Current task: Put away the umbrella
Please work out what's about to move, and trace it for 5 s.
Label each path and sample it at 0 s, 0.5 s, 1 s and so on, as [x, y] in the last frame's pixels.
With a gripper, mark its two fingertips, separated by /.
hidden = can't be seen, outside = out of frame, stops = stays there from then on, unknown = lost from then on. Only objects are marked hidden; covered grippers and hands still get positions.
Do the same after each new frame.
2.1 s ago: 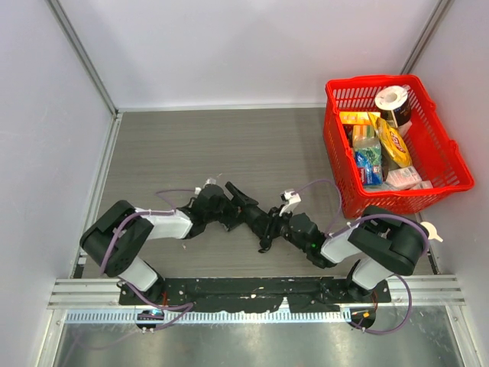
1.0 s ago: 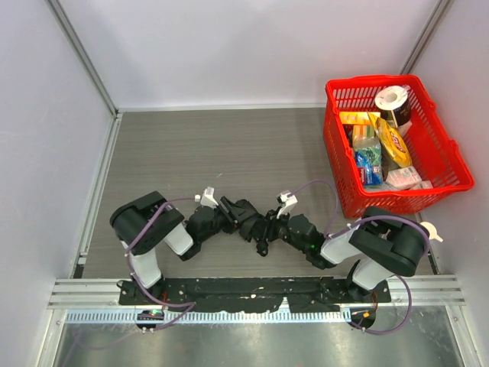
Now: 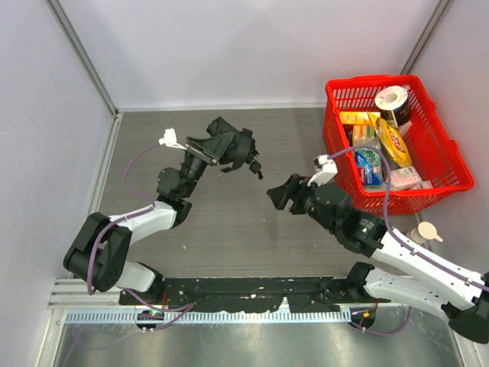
black folding umbrella: [233, 144] [232, 130] [228, 121] [228, 120] [226, 118] [229, 118] [241, 126] [243, 139] [242, 150] [240, 156] [243, 167]
robot's left gripper: [231, 135]/[232, 132] [230, 118]/[230, 117] [226, 106]/[224, 106] [226, 106]/[225, 106] [223, 105]/[221, 105] [225, 103]/[220, 103] [242, 111]/[234, 109] [243, 128]/[236, 124] [241, 139]/[236, 136] [231, 155]/[232, 151] [230, 171]/[233, 167]
robot's right gripper: [269, 190]/[287, 191] [258, 154]/[262, 171] [246, 149]/[241, 167] [238, 155]/[232, 173] [234, 160]/[234, 160] [218, 142]/[218, 142] [226, 141]/[226, 141] [251, 129]/[251, 129] [264, 129]/[264, 129] [260, 112]/[260, 112] [250, 135]/[250, 135]

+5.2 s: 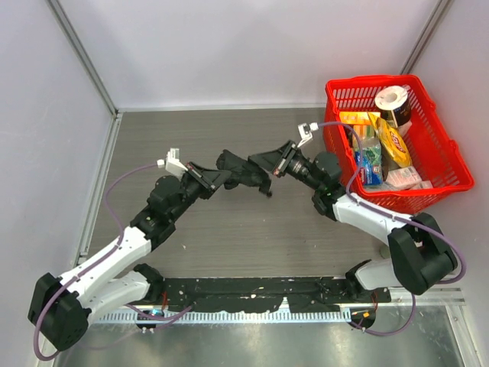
black folding umbrella: [244, 171] [249, 202] [250, 204] [250, 205] [250, 205] [252, 204] [256, 202] [259, 201] [253, 205] stops
robot's left gripper: [229, 171]/[229, 170] [233, 199]/[233, 199] [236, 202]/[236, 202] [239, 200]/[240, 199] [236, 205]/[247, 189] [240, 201]/[251, 189] [251, 193]/[264, 183] [259, 187]/[260, 187] [245, 193]/[246, 193] stops
robot's right gripper: [251, 157]/[251, 157] [249, 189]/[249, 189] [245, 202]/[245, 202] [249, 201]/[249, 201] [252, 200]/[252, 200] [256, 200]/[256, 200] [262, 197]/[262, 197] [263, 195]/[263, 195] [266, 195]/[266, 195] [255, 187]/[255, 187] [245, 198]/[245, 198]

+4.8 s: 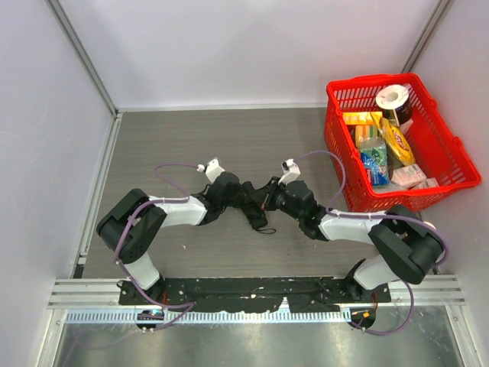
black folding umbrella: [251, 204] [248, 203] [248, 202] [252, 204] [253, 204] [254, 204] [253, 204] [247, 201] [244, 194] [244, 176] [246, 159]
robot's left gripper: [242, 191]/[243, 191] [241, 191]/[241, 191] [234, 189]/[234, 189] [242, 194]/[243, 194] [224, 198]/[242, 191] [229, 208]/[243, 203] [235, 204]/[239, 203] [235, 204]/[238, 203] [227, 204]/[238, 199] [202, 206]/[218, 200] [197, 204]/[214, 198]
robot's right gripper: [250, 194]/[250, 194] [236, 203]/[236, 203] [232, 203]/[236, 202] [238, 200]/[250, 195] [266, 199]/[280, 195] [263, 206]/[276, 203] [255, 211]/[267, 208] [243, 204]/[255, 206] [243, 194]/[252, 197] [241, 162]/[253, 166] [248, 151]/[266, 155]

